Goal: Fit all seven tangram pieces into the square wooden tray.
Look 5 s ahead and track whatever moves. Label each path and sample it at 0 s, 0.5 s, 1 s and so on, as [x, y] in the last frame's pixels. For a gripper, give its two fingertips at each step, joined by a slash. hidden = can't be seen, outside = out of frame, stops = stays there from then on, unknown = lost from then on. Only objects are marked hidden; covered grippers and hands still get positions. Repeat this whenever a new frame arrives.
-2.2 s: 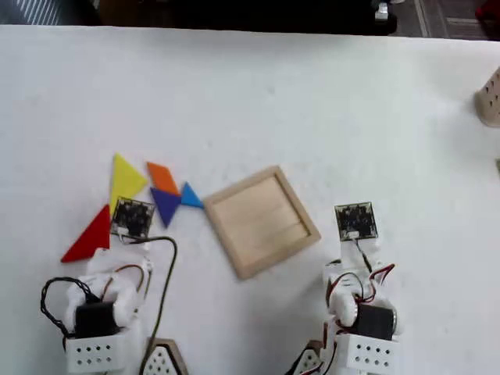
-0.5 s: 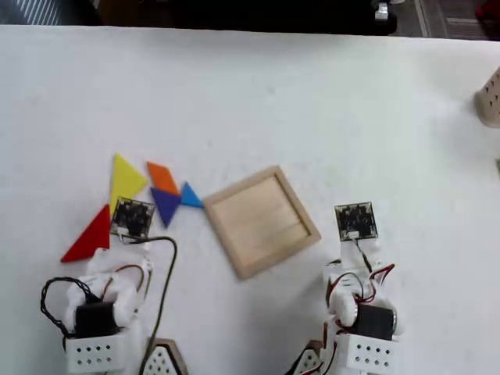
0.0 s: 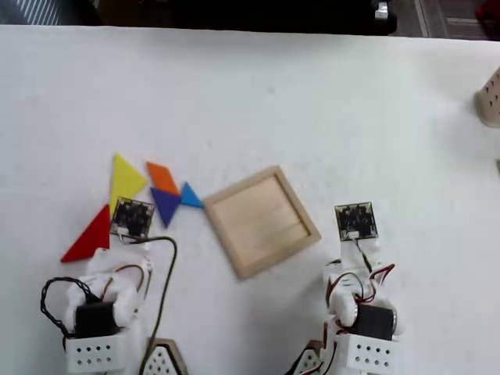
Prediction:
left gripper: [128, 234]/[136, 235] [128, 234]/[136, 235] [131, 233]/[139, 235] [136, 233]/[144, 235] [141, 232]/[148, 234] [141, 204]/[149, 206] [150, 184]/[159, 185] [192, 194]/[200, 193] [206, 199]/[215, 200] [207, 202]/[215, 205] [199, 212]/[208, 214]
right gripper: [348, 238]/[356, 237] [348, 238]/[356, 237] [352, 239]/[360, 238] [359, 239]/[366, 239] [365, 240]/[373, 240] [363, 242]/[370, 241] stops

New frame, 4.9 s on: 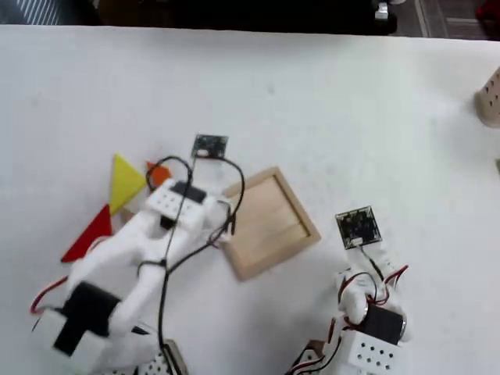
square wooden tray: [261, 223] [260, 223] [268, 216] [268, 216] [273, 216] [279, 216] [271, 215] [261, 216] [251, 217] stops
left gripper: [198, 213]/[207, 215] [202, 209]/[211, 209] [219, 181]/[226, 187] [196, 176]/[205, 177] [203, 186]/[212, 187] [210, 196]/[219, 196] [208, 200]/[230, 200] [182, 196]/[203, 196] [151, 191]/[167, 191] [132, 194]/[159, 189] [136, 200]/[173, 191]

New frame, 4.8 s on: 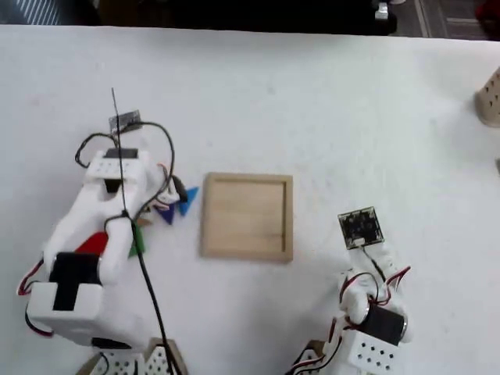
purple triangle: [166, 202] [161, 204] [160, 202] [160, 201] [160, 200] [163, 201] [169, 205] [175, 209] stops
small blue triangle: [187, 199] [187, 199] [187, 199] [187, 199] [187, 199] [188, 202] [190, 210] [193, 218] [194, 225] stops
left gripper: [136, 199]/[176, 191] [135, 202]/[168, 191] [136, 201]/[167, 189] [137, 201]/[168, 187] [138, 201]/[171, 184] [142, 201]/[177, 186] [149, 201]/[187, 193] [156, 201]/[197, 200] [162, 206]/[204, 208] [163, 207]/[205, 205] [166, 206]/[198, 204]

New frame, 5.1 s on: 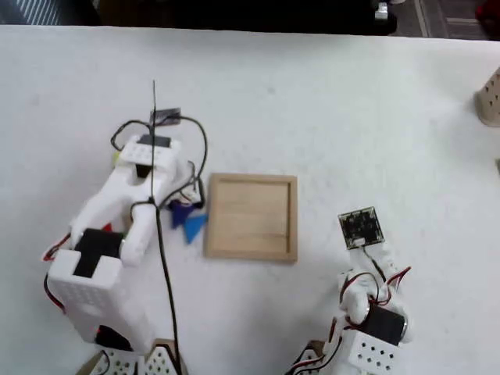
purple triangle: [179, 210] [178, 209] [181, 207] [209, 212] [237, 217] hidden hidden hidden hidden [266, 219] hidden
left gripper: [167, 206]/[196, 204] [167, 205]/[193, 204] [171, 201]/[198, 201] [198, 204]/[234, 209] [226, 207]/[270, 218] [239, 210]/[279, 222] [243, 213]/[269, 222] [248, 216]/[260, 223] [241, 218]/[248, 223] [242, 220]/[249, 224] [258, 218]/[266, 221]

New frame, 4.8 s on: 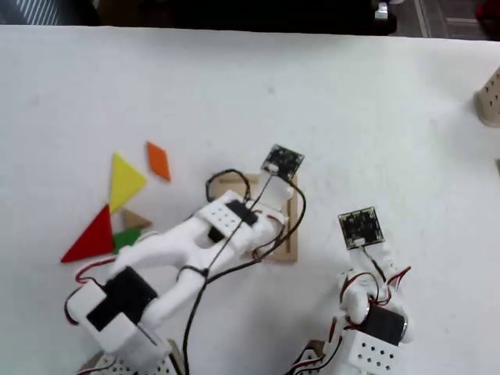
left gripper: [255, 222]/[262, 226] [262, 211]/[270, 215] [257, 209]/[266, 212] [255, 205]/[264, 208] [258, 194]/[267, 196] [218, 176]/[226, 178] [127, 182]/[135, 183] [104, 191]/[113, 191] [102, 195]/[111, 195] stops

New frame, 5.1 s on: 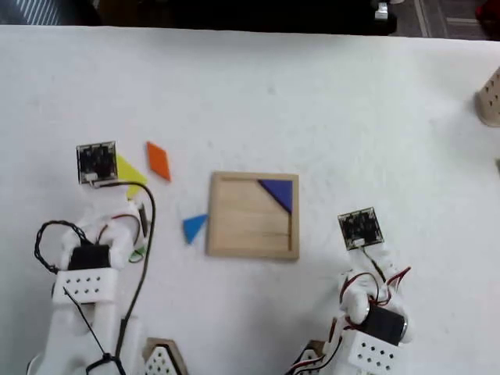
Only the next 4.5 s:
left gripper: [104, 198]/[112, 198] [104, 198]/[112, 198] [104, 198]/[112, 198] [104, 198]/[112, 198] [104, 198]/[112, 198] [104, 198]/[112, 198] [86, 201]/[94, 200] [34, 215]/[41, 210] [7, 219]/[14, 213] [15, 217]/[22, 211]
right gripper: [363, 245]/[371, 243] [363, 245]/[371, 243] [363, 245]/[371, 243] [363, 245]/[371, 243] [363, 245]/[371, 243] [363, 245]/[371, 243] [363, 245]/[371, 243] [360, 244]/[368, 242] [343, 229]/[351, 226] [289, 196]/[298, 193]

